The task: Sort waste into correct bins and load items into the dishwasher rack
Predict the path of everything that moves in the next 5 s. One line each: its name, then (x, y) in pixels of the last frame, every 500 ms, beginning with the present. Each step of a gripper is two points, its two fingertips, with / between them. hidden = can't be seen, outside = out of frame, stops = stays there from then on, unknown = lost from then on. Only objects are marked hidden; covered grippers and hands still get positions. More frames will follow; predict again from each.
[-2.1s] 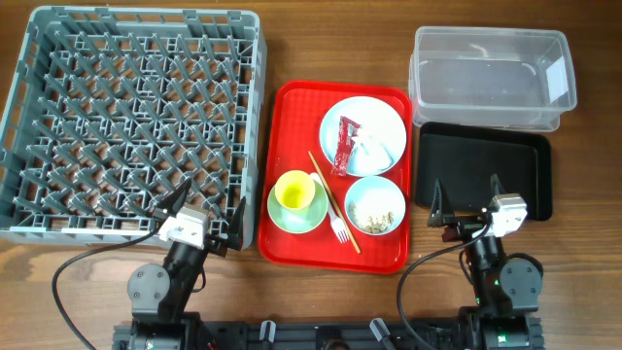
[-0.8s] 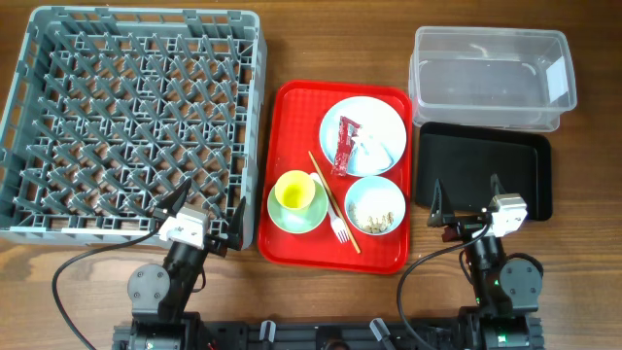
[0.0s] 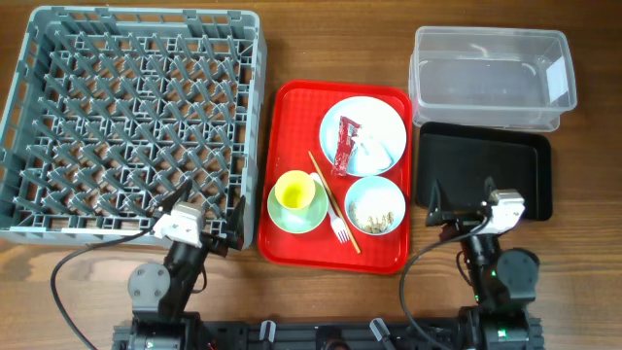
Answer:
crumpled white napkin: (370, 147) (370, 147) (370, 147) (370, 147) (370, 147) (375, 122) (380, 90) (436, 38) hidden hidden (433, 73)
robot's left gripper: (193, 182)/(242, 197) (190, 177)/(238, 185) (186, 166)/(235, 166) stops
robot's right gripper: (436, 181)/(484, 180) (432, 153)/(480, 154) (421, 137)/(469, 133) (405, 129)/(452, 121) (374, 135)/(400, 129) (370, 155)/(392, 152) (380, 149)/(382, 149) (446, 60)/(451, 61) (420, 46)/(465, 56) (335, 103)/(376, 104) (339, 147)/(360, 152)

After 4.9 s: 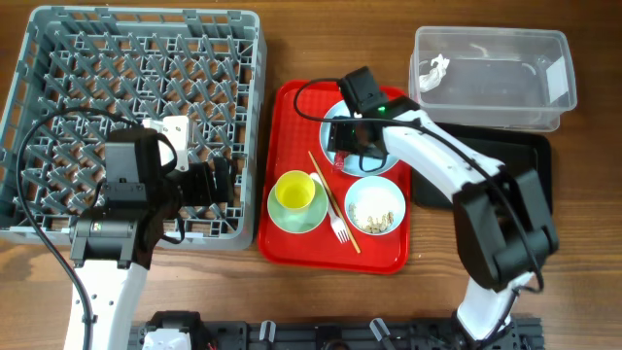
red wrapper: (344, 146) (362, 126) (447, 72) (480, 98) hidden (489, 102) (489, 102) (489, 102) (489, 102) (489, 102) hidden
light blue bowl: (375, 205) (375, 205) (375, 205) (375, 205) (375, 205) (375, 205) (375, 205) (375, 205) (381, 202) (404, 161) (446, 142)
rice and food scraps: (374, 213) (374, 213) (374, 213) (374, 213) (374, 213) (374, 213) (374, 213) (374, 213) (379, 209) (405, 170) (447, 150)
robot's right gripper: (334, 142)/(363, 146) (360, 132)/(360, 132) (452, 61)/(462, 67) (437, 77)/(471, 90) (370, 155)/(405, 157) (343, 186)/(369, 186) (344, 195)/(356, 196) (344, 202)/(348, 203) (353, 198)/(353, 198) (377, 153)/(377, 153) (427, 131)/(427, 131)

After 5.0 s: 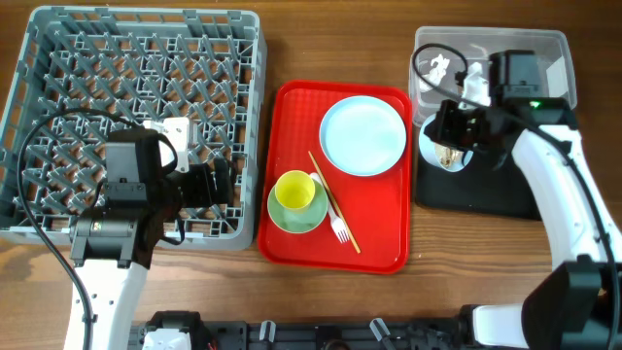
light blue bowl: (446, 142) (440, 140) (458, 139) (472, 143) (479, 148) (474, 149) (456, 147) (440, 132) (411, 125) (373, 130) (366, 130)
rice and food scraps: (447, 150) (449, 150) (468, 161) (480, 174) (485, 180) stops
robot's right gripper: (427, 131)/(427, 131) (436, 127)/(436, 127) (472, 124)/(472, 124) (496, 127)/(495, 127) (493, 130)/(492, 130) (485, 134)/(485, 135) (461, 134)/(461, 134) (448, 138)/(448, 138) (390, 127)/(390, 127) (346, 136)/(347, 136) (340, 150)/(350, 146)

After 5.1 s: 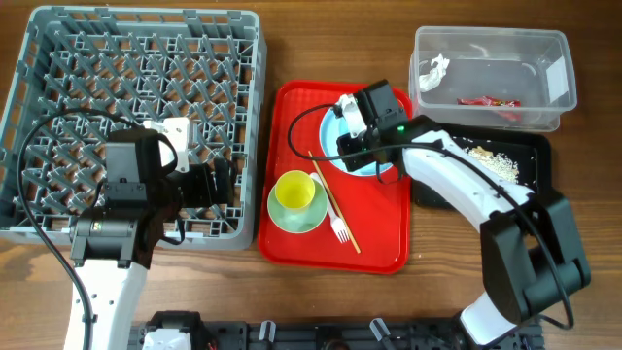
yellow cup: (294, 192) (297, 193) (299, 195) (304, 175) (322, 109) (295, 116) (300, 106) (305, 97) (300, 104) (294, 110) (293, 111)
robot's left gripper: (186, 169)/(235, 168) (186, 168)/(235, 168) (186, 168)/(235, 168) (186, 168)/(235, 168) (216, 137)/(258, 141) (267, 96)/(286, 120) (282, 111)/(286, 142) (282, 103)/(285, 140) stops
robot's right gripper: (340, 151)/(351, 147) (323, 161)/(336, 156) (310, 190)/(316, 188) (322, 168)/(323, 168) (340, 109)/(340, 109) (314, 114)/(314, 114) (320, 94)/(320, 94) (322, 98)/(322, 98) (310, 108)/(310, 108) stops

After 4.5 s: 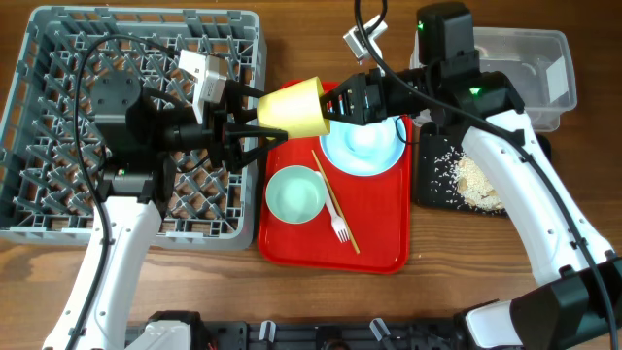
yellow cup: (294, 110) (293, 111) (292, 112) (276, 108) (255, 103) (235, 98) (175, 128) (147, 161) (154, 173) (162, 176) (168, 178)
robot's left gripper: (282, 104)/(285, 136) (282, 103)/(285, 136) (282, 105)/(285, 135) (282, 108)/(284, 133) (274, 105)/(278, 126) (230, 105)/(242, 107) (153, 147)/(173, 133) (131, 177)/(153, 162) (141, 191)/(163, 175) (136, 191)/(173, 164) (129, 161)/(173, 134)
robot's right gripper: (310, 110)/(311, 110) (309, 112)/(309, 112) (307, 113)/(307, 113) (307, 113)/(307, 113) (305, 112)/(308, 114) (336, 95)/(346, 98) (391, 129)/(411, 130) (405, 127)/(443, 128) (406, 129)/(445, 129) (407, 130)/(445, 130) (407, 123)/(460, 127)

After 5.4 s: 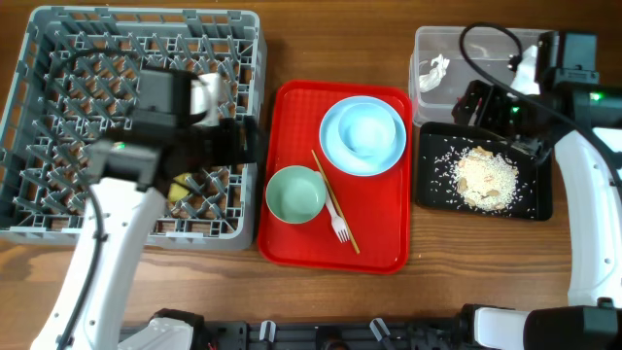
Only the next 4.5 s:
green bowl: (295, 194) (295, 194) (294, 193) (284, 151) (251, 103) (195, 73) (189, 71) (175, 75) (167, 87) (168, 88)
robot's left gripper: (221, 141)/(269, 138) (308, 175)/(342, 185) (324, 201)/(325, 202) (330, 184)/(330, 184) (264, 97)/(264, 97) (199, 66)/(199, 66) (184, 67)/(184, 67) (166, 71)/(166, 71) (152, 95)/(154, 89) (132, 112)/(139, 87)

